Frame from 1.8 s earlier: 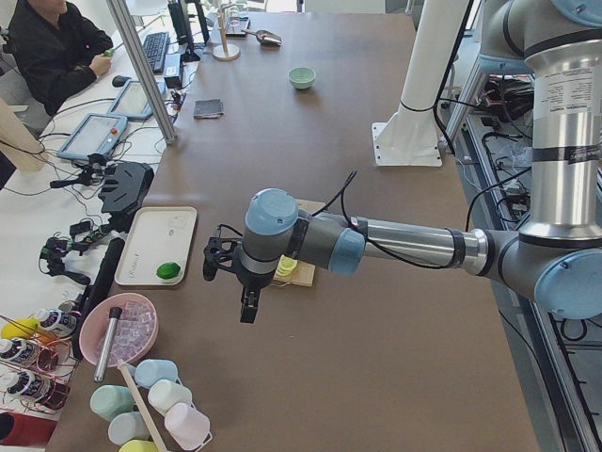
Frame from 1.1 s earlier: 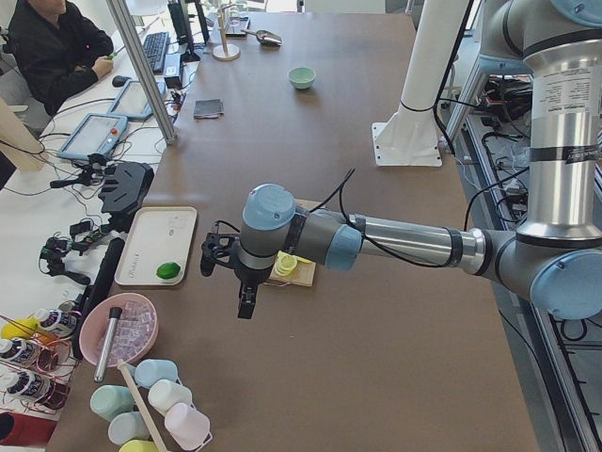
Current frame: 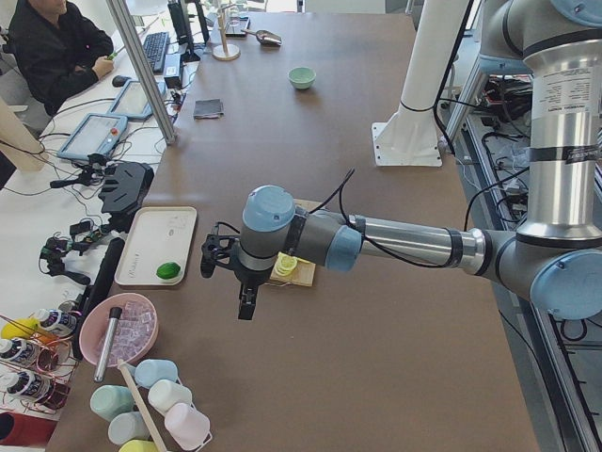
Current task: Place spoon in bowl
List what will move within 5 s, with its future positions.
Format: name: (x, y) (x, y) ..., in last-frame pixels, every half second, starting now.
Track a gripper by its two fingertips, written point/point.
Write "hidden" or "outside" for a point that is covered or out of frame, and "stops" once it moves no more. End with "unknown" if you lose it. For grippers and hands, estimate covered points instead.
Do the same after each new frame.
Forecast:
green bowl: (302, 78) (302, 78) (302, 78) (302, 78) (302, 78) (302, 78) (302, 78) (298, 83) (292, 91) (286, 100) (290, 121)
left gripper: (245, 319)/(246, 315) (238, 305)/(240, 301) (232, 290)/(234, 287) (226, 277)/(228, 275) (220, 271)/(222, 268) (216, 266)/(218, 263) stops
right gripper: outside outside outside (292, 18)/(292, 16) (292, 42)/(292, 40) (293, 63)/(293, 60) (299, 73)/(299, 70) (298, 81)/(298, 79) (292, 89)/(292, 86) (286, 97)/(286, 94) (290, 117)/(290, 114)

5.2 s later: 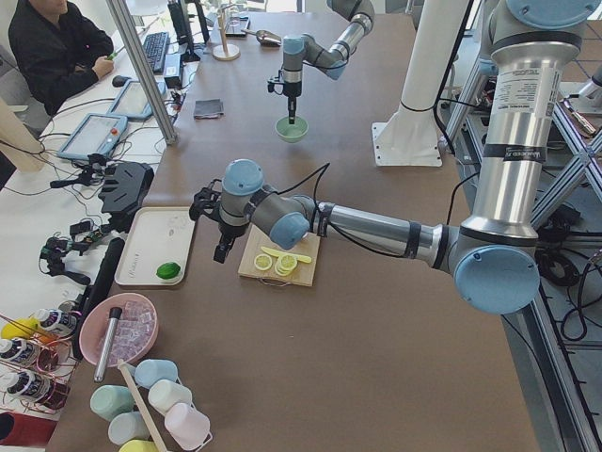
white spoon: hidden (290, 231) (290, 231) (290, 231) (290, 231) (290, 231) (288, 214) (287, 189) (285, 162) (285, 122) (285, 128)
left gripper: (217, 263)/(219, 260) (216, 259)/(218, 257) (227, 240)/(229, 237) (249, 229)/(251, 226) (268, 226)/(269, 222) (274, 231)/(275, 227) (275, 216)/(276, 212) (274, 191)/(275, 187) (273, 163)/(274, 160) (277, 125)/(278, 123) (277, 129)/(278, 127)
right gripper: (292, 124)/(292, 121) (292, 130)/(292, 127) (278, 119)/(278, 116) (271, 96)/(271, 94) (267, 77)/(267, 74) (266, 69)/(266, 67) (266, 65)/(266, 62) (266, 61)/(266, 58) (268, 56)/(268, 53) (276, 39)/(276, 37) (278, 35)/(278, 33)

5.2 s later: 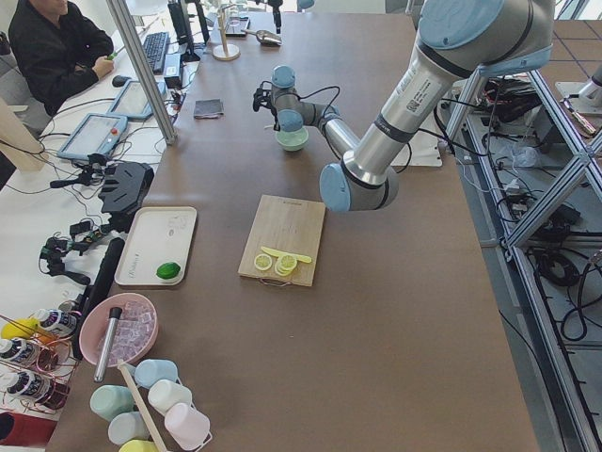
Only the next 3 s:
left gripper: (277, 131)/(277, 128) (266, 133)/(267, 130) (248, 156)/(249, 153) (213, 223)/(215, 219) (203, 262)/(205, 258) (207, 285)/(209, 282) (211, 309)/(213, 305)
right gripper: (278, 34)/(278, 31) (280, 32)/(280, 29) (282, 29)/(282, 26) (288, 23)/(288, 21) (291, 20)/(291, 17) (293, 18)/(293, 15) (295, 15)/(295, 13)

